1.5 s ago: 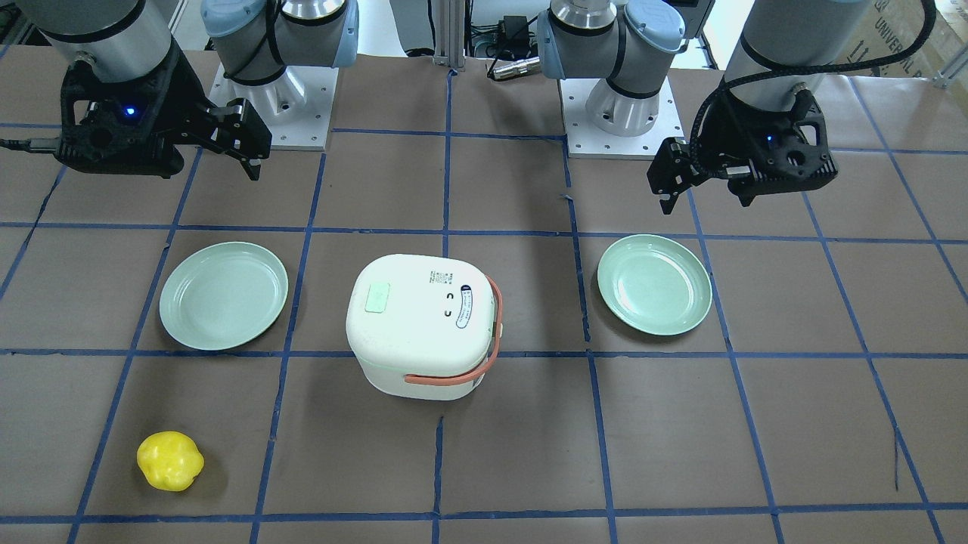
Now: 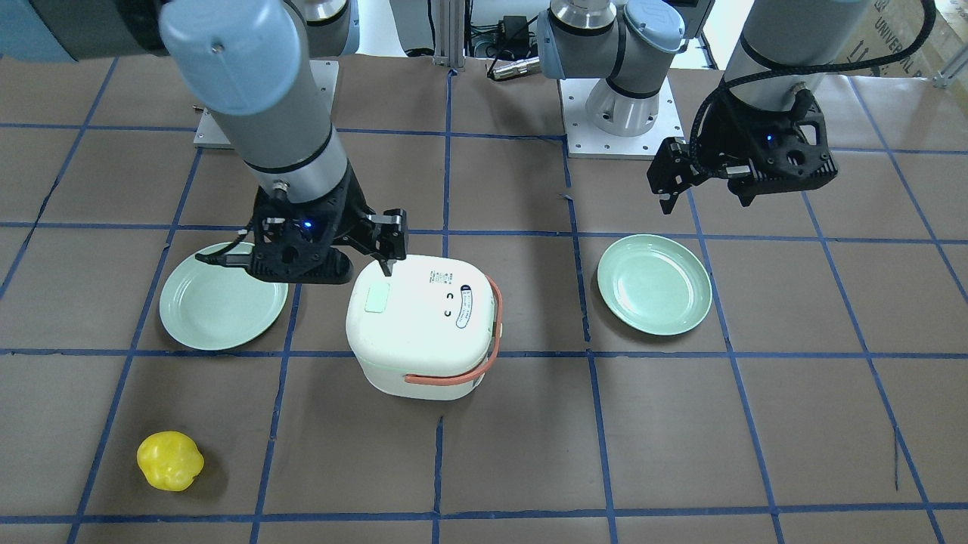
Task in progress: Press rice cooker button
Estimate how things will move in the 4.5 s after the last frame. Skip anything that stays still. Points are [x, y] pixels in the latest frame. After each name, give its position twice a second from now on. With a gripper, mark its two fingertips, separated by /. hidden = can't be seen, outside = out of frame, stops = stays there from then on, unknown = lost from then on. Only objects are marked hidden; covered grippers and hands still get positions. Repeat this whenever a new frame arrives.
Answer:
white rice cooker lid: [422, 310] [422, 310] [422, 310] [422, 310] [422, 310] [435, 301] [458, 285] [468, 282] [475, 282] [482, 281]
robot's right gripper: [384, 269]/[329, 267] [375, 287]/[371, 287] [374, 293]/[373, 293] [374, 296]/[373, 296] [375, 301]/[374, 301] [375, 299]/[373, 299] [365, 270]/[325, 268] [259, 232]/[164, 232] [201, 221]/[110, 222] [203, 221]/[114, 223]

